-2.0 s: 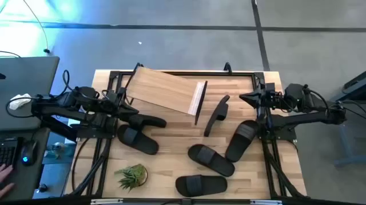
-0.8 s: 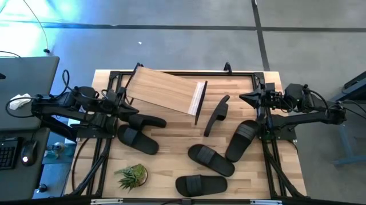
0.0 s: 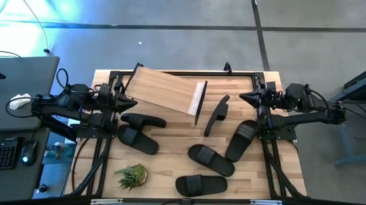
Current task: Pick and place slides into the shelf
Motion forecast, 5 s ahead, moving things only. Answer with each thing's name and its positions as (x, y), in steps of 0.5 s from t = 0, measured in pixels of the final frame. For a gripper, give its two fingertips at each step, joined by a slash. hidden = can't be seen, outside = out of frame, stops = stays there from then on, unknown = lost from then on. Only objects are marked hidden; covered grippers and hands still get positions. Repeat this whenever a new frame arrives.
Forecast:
robot's left gripper: (139, 103)/(139, 103) (140, 103)/(140, 103) (147, 106)/(147, 106) (150, 108)/(150, 108) (150, 109)/(150, 109) (150, 111)/(150, 111) (154, 115)/(154, 115) (159, 110)/(159, 113) (161, 106)/(161, 109) (166, 103)/(166, 106) (170, 103)/(170, 106)
robot's right gripper: (238, 96)/(238, 96) (239, 95)/(239, 95) (238, 95)/(238, 95) (239, 95)/(239, 95) (245, 95)/(245, 94) (230, 104)/(230, 100) (230, 107)/(232, 103) (234, 116)/(237, 112) (237, 119)/(241, 116) stops

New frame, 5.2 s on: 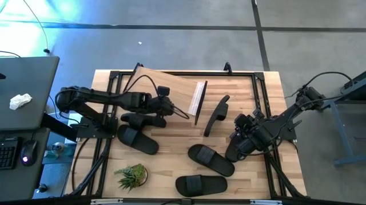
black slide sandal: (217, 115) (217, 115) (217, 115) (217, 115) (217, 115) (217, 115) (217, 114) (217, 115) (221, 114) (220, 109) (218, 104)
robot's left gripper: (172, 104)/(172, 107) (171, 107)/(170, 110) (171, 107)/(170, 110) (175, 100)/(174, 103) (179, 98)/(178, 101) (181, 96)/(181, 99) (183, 108)/(182, 112) (176, 111)/(175, 115) (176, 111)/(176, 115) (175, 111)/(175, 115) (172, 114)/(172, 115)
robot's right gripper: (237, 122)/(240, 119) (236, 122)/(240, 119) (237, 121)/(240, 117) (237, 121)/(240, 117) (232, 125)/(235, 122) (227, 123)/(230, 121) (225, 118)/(228, 116) (223, 119)/(227, 116) (225, 112)/(228, 110) (228, 106)/(228, 106) (226, 106)/(226, 106)

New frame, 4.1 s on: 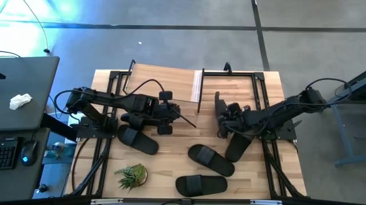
black slide sandal: (221, 113) (219, 108) (218, 103) (213, 94) (193, 70) (172, 66) (171, 71) (169, 77) (168, 81) (165, 83) (163, 86)
robot's left gripper: (176, 111)/(176, 115) (175, 111)/(175, 115) (171, 114)/(171, 115) (165, 113)/(165, 113) (157, 105)/(157, 105) (152, 101)/(152, 101) (151, 100)/(151, 100) (151, 100)/(151, 100) (148, 91)/(148, 91) (144, 87)/(144, 87) (143, 85)/(143, 85)
robot's right gripper: (225, 110)/(229, 109) (228, 107)/(228, 107) (227, 106)/(227, 106) (225, 87)/(225, 87) (201, 62)/(201, 62) (171, 60)/(171, 60) (169, 66)/(169, 66) (167, 70)/(167, 70) (165, 75)/(166, 72) (163, 80)/(164, 76) (166, 80)/(168, 75)

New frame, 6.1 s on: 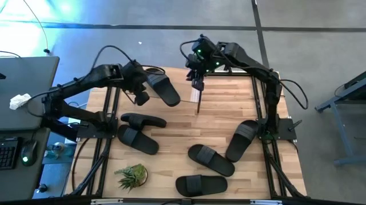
wooden shelf with black frame: (164, 85) (164, 85) (164, 85) (164, 85) (164, 85) (164, 85) (166, 85) (168, 85) (170, 85) stops
black slide sandal: (162, 87) (162, 87) (162, 87) (165, 86) (165, 85) (166, 83) (170, 83) (174, 83) (178, 83) stops
robot's left gripper: (146, 90)/(146, 90) (149, 94)/(149, 94) (154, 91)/(154, 91) (156, 89)/(156, 89) (156, 83)/(156, 83) (157, 82)/(157, 82) (163, 84)/(163, 84) (166, 86)/(166, 86) (170, 87)/(170, 87) (169, 88)/(169, 88) (162, 87)/(162, 87)
robot's right gripper: (186, 81)/(187, 79) (182, 87)/(182, 87) (180, 94)/(180, 94) (181, 95)/(181, 95) (175, 98)/(175, 98) (180, 95)/(180, 95) (192, 92)/(192, 92) (201, 91)/(201, 91) (205, 89)/(205, 89) (207, 87)/(207, 87) (207, 81)/(207, 81)

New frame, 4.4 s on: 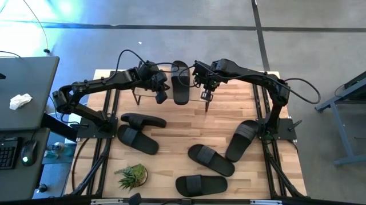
black slide sandal: (242, 141) (242, 141) (242, 141) (242, 141) (242, 141) (242, 141) (242, 141) (242, 140) (242, 140) (241, 137) (234, 136)
robot's left gripper: (170, 88)/(170, 88) (164, 86)/(164, 86) (161, 96)/(161, 96) (163, 109)/(163, 109) (162, 117)/(162, 117) stops
robot's right gripper: (207, 87)/(207, 87) (205, 83)/(205, 83) (226, 97)/(226, 97) (240, 127)/(240, 127) (253, 143)/(253, 143) (251, 142)/(251, 142) (248, 144)/(252, 139) (249, 140)/(253, 135) (248, 136)/(253, 132) (250, 131)/(252, 130) (248, 131)/(248, 131)

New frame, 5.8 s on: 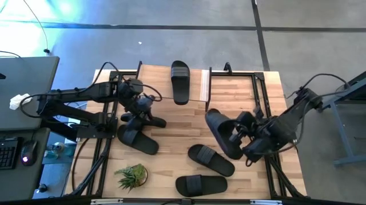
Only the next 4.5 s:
black slide sandal: (224, 134) (206, 101) (172, 74) (158, 73) (160, 77) (164, 79) (165, 81) stops
robot's left gripper: (156, 125)/(156, 125) (154, 118)/(154, 118) (154, 112)/(154, 112) (145, 104)/(145, 104) (144, 103)/(144, 103) (144, 103)/(144, 103) (144, 100)/(144, 100) (143, 92)/(143, 92) (146, 94)/(146, 94) (149, 83)/(149, 83)
robot's right gripper: (232, 121)/(232, 121) (215, 86)/(215, 86) (178, 61)/(178, 61) (164, 63)/(164, 63) (168, 65)/(168, 65) (172, 68)/(172, 68) (170, 72)/(170, 72) (169, 75)/(171, 73) stops

